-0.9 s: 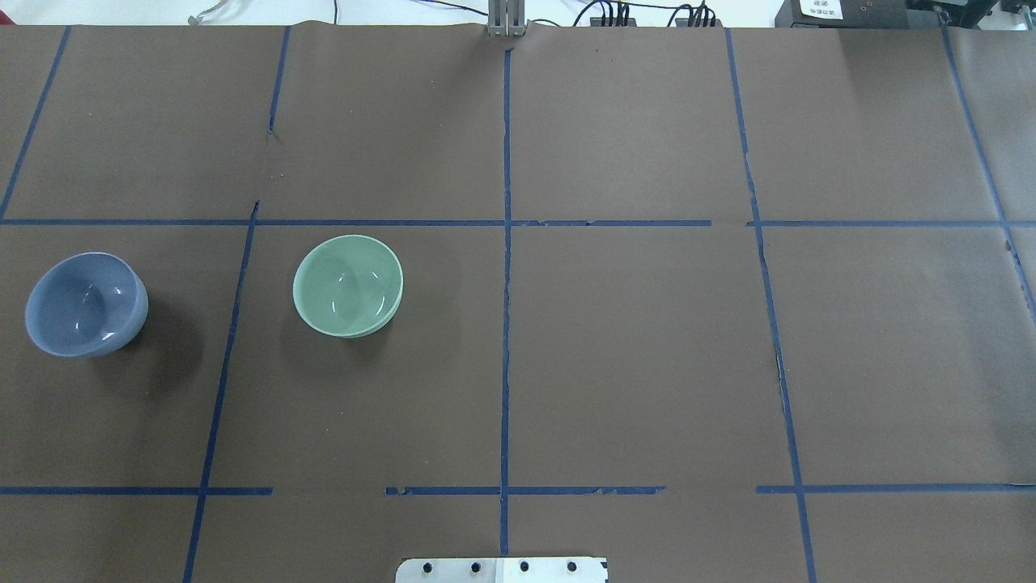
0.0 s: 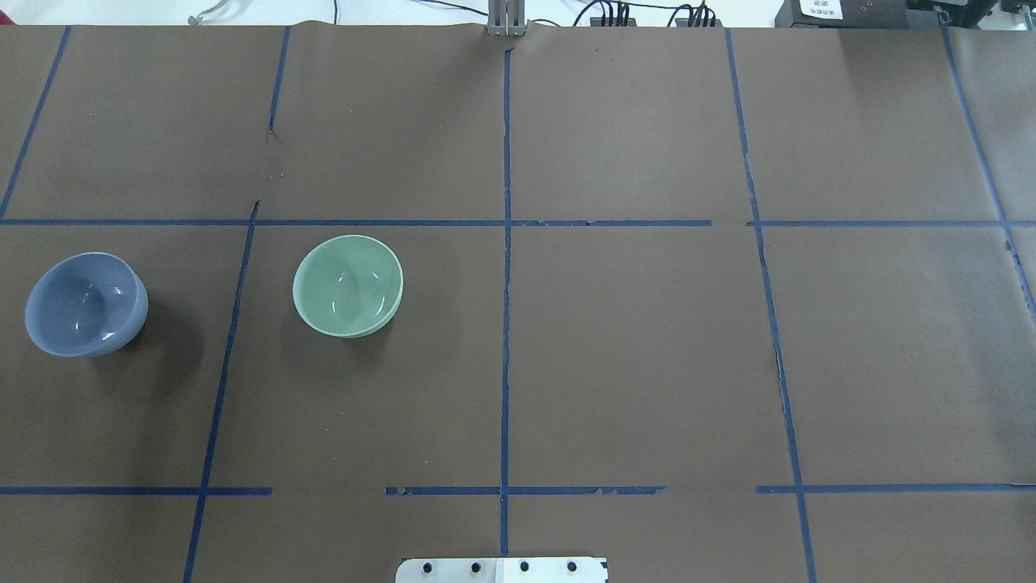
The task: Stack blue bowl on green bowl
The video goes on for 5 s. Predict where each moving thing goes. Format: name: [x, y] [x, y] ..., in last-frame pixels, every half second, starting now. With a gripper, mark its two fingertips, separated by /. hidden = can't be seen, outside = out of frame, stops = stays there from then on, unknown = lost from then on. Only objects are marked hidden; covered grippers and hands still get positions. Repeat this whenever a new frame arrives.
blue bowl: [87, 304] [87, 304] [87, 304] [87, 304] [89, 304] [89, 298] [55, 253] [33, 209] [85, 172] [207, 197] [304, 238]
black robot gripper: outside outside outside [57, 303]/[6, 311] [74, 310]/[30, 317] [63, 311]/[50, 314] outside outside [47, 175]/[37, 181] [158, 214]/[149, 220] [262, 256]/[252, 260]

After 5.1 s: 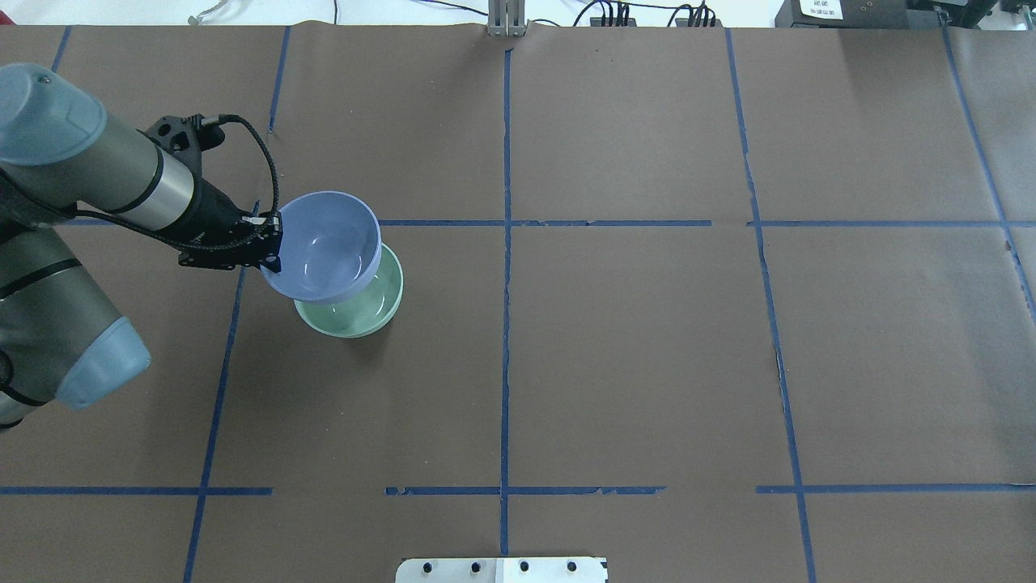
blue bowl: [321, 248] [335, 256] [340, 267] [343, 277] stops
black robot gripper: [280, 266]/[270, 269] [294, 273]/[285, 276] [291, 252]/[262, 258] [286, 228]/[233, 236] [191, 186]/[147, 195] [31, 131]/[18, 141] outside outside outside outside outside

